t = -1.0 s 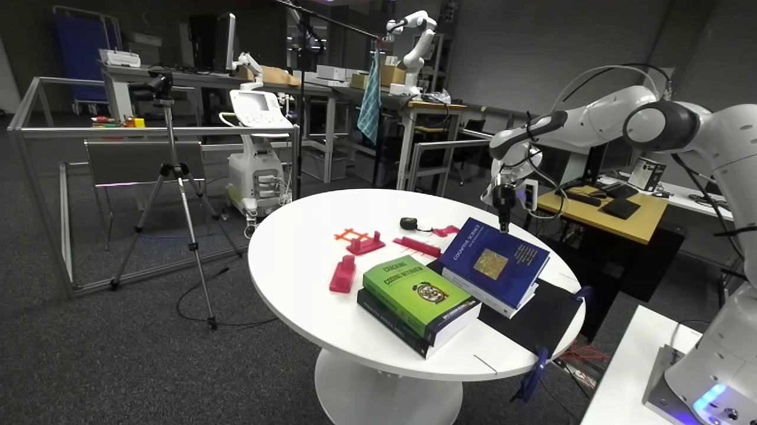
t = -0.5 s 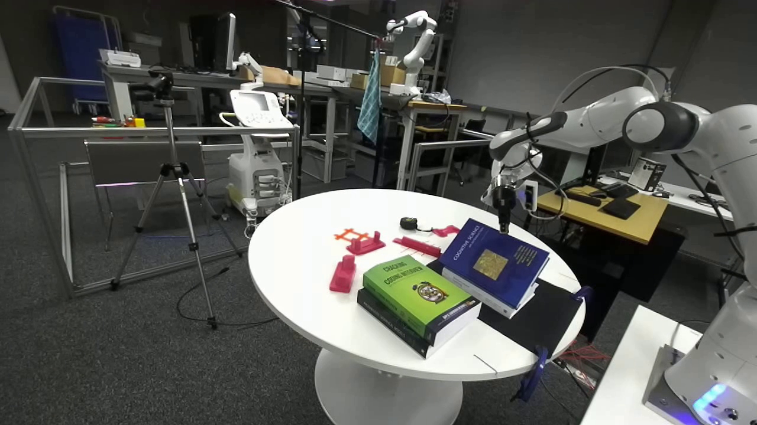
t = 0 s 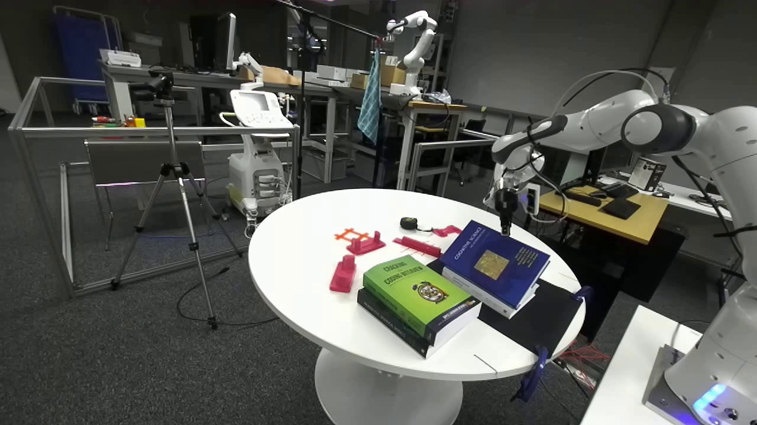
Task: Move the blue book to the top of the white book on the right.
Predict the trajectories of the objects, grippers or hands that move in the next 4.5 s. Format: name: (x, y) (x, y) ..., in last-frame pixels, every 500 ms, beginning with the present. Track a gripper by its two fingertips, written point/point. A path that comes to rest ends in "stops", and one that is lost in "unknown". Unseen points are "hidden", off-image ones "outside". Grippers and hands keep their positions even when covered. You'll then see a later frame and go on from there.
gripper: (506, 244)/(506, 238) (507, 245)/(506, 239) (509, 245)/(508, 239) (513, 242)/(511, 231) (510, 232)/(506, 223) (508, 224)/(506, 220) (508, 226)/(507, 231) (521, 224)/(522, 234) (532, 218)/(533, 229) (532, 219)/(533, 230)

